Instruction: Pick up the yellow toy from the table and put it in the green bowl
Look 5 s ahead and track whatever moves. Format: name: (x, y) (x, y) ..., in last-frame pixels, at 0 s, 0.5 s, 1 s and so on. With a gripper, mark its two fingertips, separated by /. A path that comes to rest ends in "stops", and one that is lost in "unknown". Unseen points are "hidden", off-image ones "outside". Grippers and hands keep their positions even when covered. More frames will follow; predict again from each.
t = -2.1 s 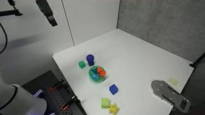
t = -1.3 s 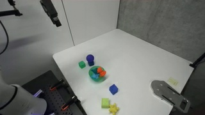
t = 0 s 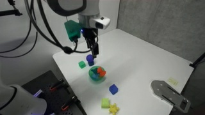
yellow star-shaped toy: (114, 109) (114, 109) (114, 109) (114, 109) (114, 109) (114, 109) (114, 109) (114, 109) (115, 107) (115, 91) (104, 80)
gripper: (94, 58)/(89, 49) (103, 79)/(98, 67) (108, 93)/(104, 81) (113, 103)/(108, 91) (115, 112)/(111, 99) outside/(111, 104) (115, 113)/(112, 105) (115, 109)/(115, 107) (116, 104)/(115, 103) (117, 88)/(116, 87) (103, 76)/(103, 75)

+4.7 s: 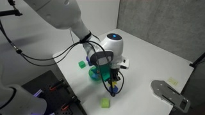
yellow star-shaped toy: (112, 84) (99, 78) (94, 77) (90, 76) (92, 75) (94, 75) (94, 74) (93, 74) stops
gripper: (113, 81)/(113, 80) (100, 75)/(99, 74) (92, 74)/(92, 73) (90, 74)/(90, 73) (93, 74)/(92, 73) (95, 72)/(94, 72) (95, 72)/(95, 71) (94, 71)/(94, 71) (93, 72)/(92, 71) (95, 71)/(91, 69) (98, 68)/(91, 63)

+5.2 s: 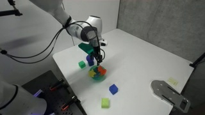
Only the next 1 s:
gripper: (98, 66)/(92, 60) (100, 56)/(93, 50) (94, 43)/(86, 36)

